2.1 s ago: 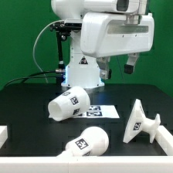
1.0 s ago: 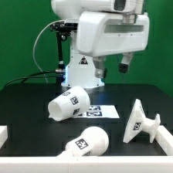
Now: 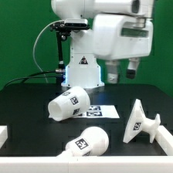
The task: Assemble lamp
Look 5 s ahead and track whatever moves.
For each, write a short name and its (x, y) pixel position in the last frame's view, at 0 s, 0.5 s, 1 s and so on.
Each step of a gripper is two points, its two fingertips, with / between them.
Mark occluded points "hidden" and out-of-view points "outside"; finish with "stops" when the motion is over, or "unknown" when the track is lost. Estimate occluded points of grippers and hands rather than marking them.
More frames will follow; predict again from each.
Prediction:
white lamp base: (141, 123) (141, 123) (141, 123) (141, 123) (141, 123) (141, 123) (141, 123) (141, 123) (140, 122) (133, 114) (128, 110)
gripper: (119, 82)/(132, 78) (138, 83)/(145, 80) (153, 97)/(151, 93) (154, 100)/(151, 94) (154, 111)/(152, 103) (149, 119)/(149, 109) (146, 130)/(146, 119) (148, 131)/(147, 122) (147, 129)/(147, 124) (145, 127)/(145, 122) (130, 116)/(137, 113)

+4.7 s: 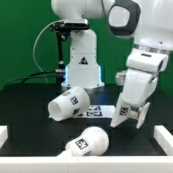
white lamp base: (128, 110) (128, 110) (124, 114) (125, 118) stops
gripper: (135, 117)/(138, 114) (131, 116)/(139, 114) (119, 119)/(131, 118) (118, 121)/(132, 120) (112, 120)/(139, 118) (108, 115)/(138, 113) (110, 112)/(140, 112) (115, 115)/(145, 117) (114, 116)/(143, 119) (113, 117)/(143, 120) (114, 122)/(142, 125)

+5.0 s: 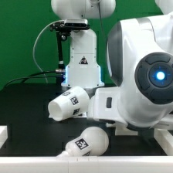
white lamp base: (125, 118) (125, 117) (124, 116) (126, 109) (127, 101) (120, 100) (111, 98) (117, 102) (131, 108) (145, 114) (143, 121)
gripper: (114, 122)/(142, 125) (115, 124)/(142, 126) (120, 124)/(138, 126) (121, 109)/(141, 110) (116, 105)/(136, 105) (104, 104)/(122, 100) (96, 103)/(116, 98) (116, 99)/(138, 97) (133, 104)/(157, 102) (139, 107)/(164, 104) (152, 115)/outside

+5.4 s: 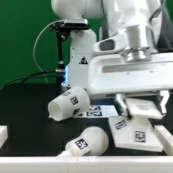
white lamp base: (137, 128) (141, 135) (145, 142) (147, 145) (145, 145) (147, 146) (144, 146) (133, 146) (148, 147) stops
gripper: (137, 116)/(162, 114) (136, 127)/(159, 124) (140, 137)/(164, 134) (143, 138)/(167, 135) (137, 139)/outside (137, 140)/outside (138, 139)/outside (125, 140)/(162, 139) (142, 144)/outside (138, 145)/outside (136, 146)/(171, 144)

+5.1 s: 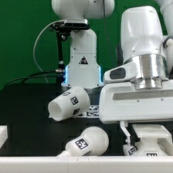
gripper: (135, 145)/(171, 143) (133, 140)/(171, 139) (132, 121)/(171, 118) (133, 108)/outside (117, 109)/(156, 106) (121, 109)/(157, 106) (119, 110)/(142, 107) (121, 112)/(131, 108) (129, 117)/(120, 111) (119, 117)/(106, 109) (109, 132)/(97, 121)

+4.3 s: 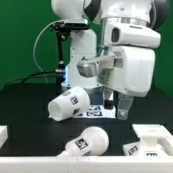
white lamp bulb: (86, 145) (86, 145) (86, 145) (85, 144) (82, 144) (81, 144) (75, 138) (68, 128) (75, 127) (82, 126) (86, 127)
gripper: (120, 117)/(108, 109) (112, 126)/(100, 116) (100, 139)/(91, 126) (98, 147)/(89, 133) (96, 153)/(88, 137) (95, 151)/(89, 138) (81, 143)/(81, 131) (71, 137)/(88, 127) (65, 134)/(90, 130) (69, 131)/(95, 132) (75, 131)/(96, 136)

